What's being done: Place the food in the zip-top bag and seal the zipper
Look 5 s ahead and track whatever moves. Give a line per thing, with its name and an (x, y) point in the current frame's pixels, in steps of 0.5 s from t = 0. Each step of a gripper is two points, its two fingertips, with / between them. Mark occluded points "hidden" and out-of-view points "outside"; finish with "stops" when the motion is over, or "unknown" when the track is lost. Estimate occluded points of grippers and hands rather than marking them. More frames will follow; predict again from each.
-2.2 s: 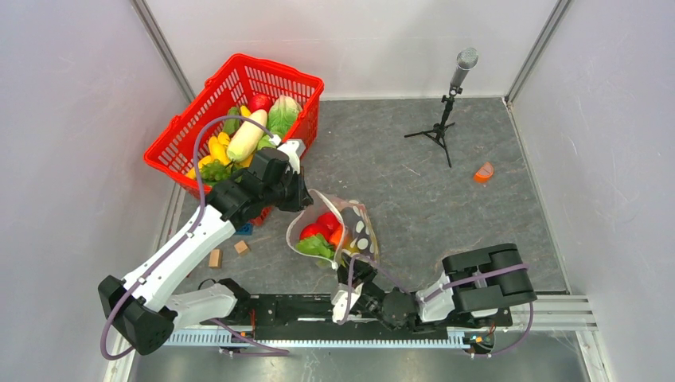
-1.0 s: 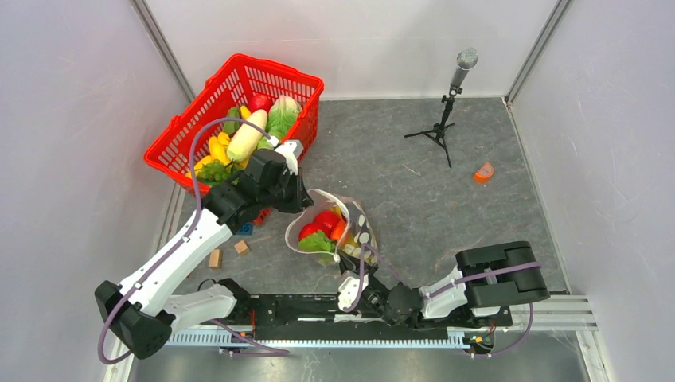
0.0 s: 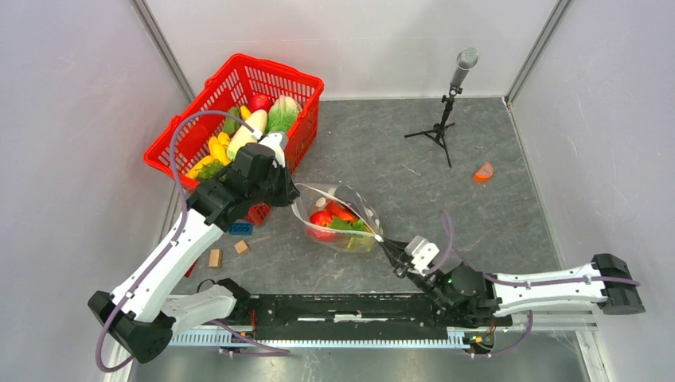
clear zip-top bag of toy food: (339, 217) (339, 223) (340, 227) (342, 230) (344, 232) (344, 232) (343, 233) (343, 234) (345, 239) (347, 243) (349, 244)
robot's left gripper: (297, 192)/(297, 192) (289, 192)/(314, 196) (330, 161)/(344, 184) (370, 193)/(366, 218) (374, 220)/(369, 233) (369, 222)/(369, 222) (361, 219)/(361, 219) (358, 217)/(358, 217) (358, 220)/(358, 220) (350, 221)/(350, 221) (348, 198)/(351, 232)
robot's right gripper: (374, 236)/(374, 236) (367, 239)/(367, 239) (365, 222)/(365, 222) (364, 225)/(364, 225) (365, 226)/(365, 226) (367, 227)/(367, 227) (371, 225)/(371, 225) (359, 241)/(369, 219) (360, 225)/(360, 225) (372, 219)/(372, 219) (374, 218)/(374, 218)

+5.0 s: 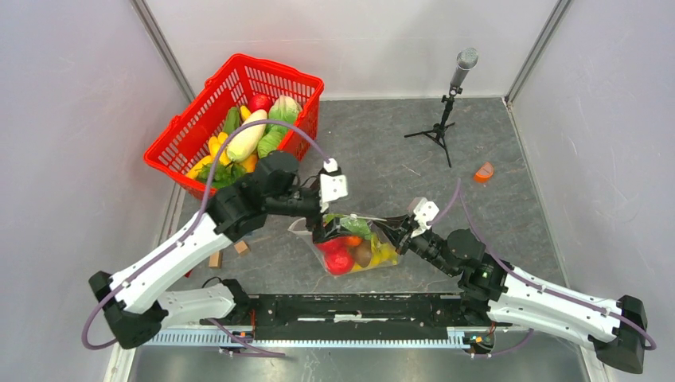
clear zip-top bag of toy food: (349, 244) (352, 244) (353, 242) (353, 243) (351, 246) (354, 246) (356, 244) (352, 245) (351, 246) (356, 244) (369, 237)
robot's left gripper: (348, 198)/(352, 232) (340, 228)/(343, 255) (338, 218)/(343, 248) (344, 218)/(350, 246) (345, 234)/(347, 249) (345, 241)/(347, 256) (339, 219)/(346, 247) (352, 204)/(359, 229) (356, 220)/(357, 222) (343, 224)/(343, 224) (320, 229)/(320, 230)
robot's right gripper: (374, 218)/(374, 218) (375, 218)/(375, 218) (376, 219)/(376, 219) (374, 220)/(374, 220) (374, 220)/(374, 220) (375, 219)/(375, 219) (376, 219)/(376, 219) (373, 223)/(373, 223) (374, 223)/(374, 223) (387, 215)/(387, 215) (411, 207)/(411, 207)

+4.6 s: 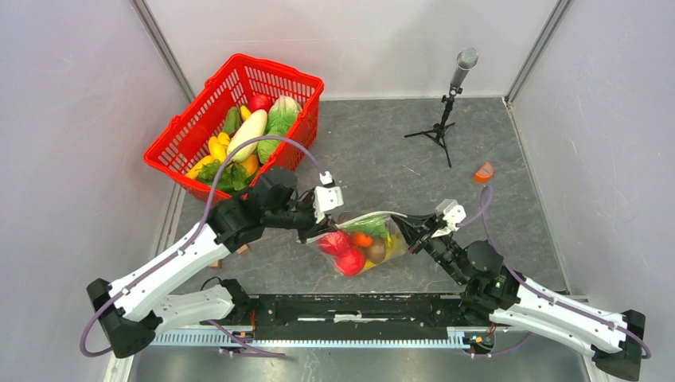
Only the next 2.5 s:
clear zip-top bag of toy food: (360, 243) (372, 234) (376, 228) (387, 174) (363, 232) (359, 239)
robot's left gripper: (336, 226)/(337, 227) (318, 229)/(319, 232) (307, 203)/(324, 232) (306, 192)/(328, 217) (301, 187)/(325, 211) (294, 177)/(321, 193)
robot's right gripper: (393, 212)/(393, 212) (413, 208)/(413, 208) (409, 200)/(409, 200) (390, 167)/(390, 167) (363, 264)/(369, 235) (382, 217)/(407, 204)

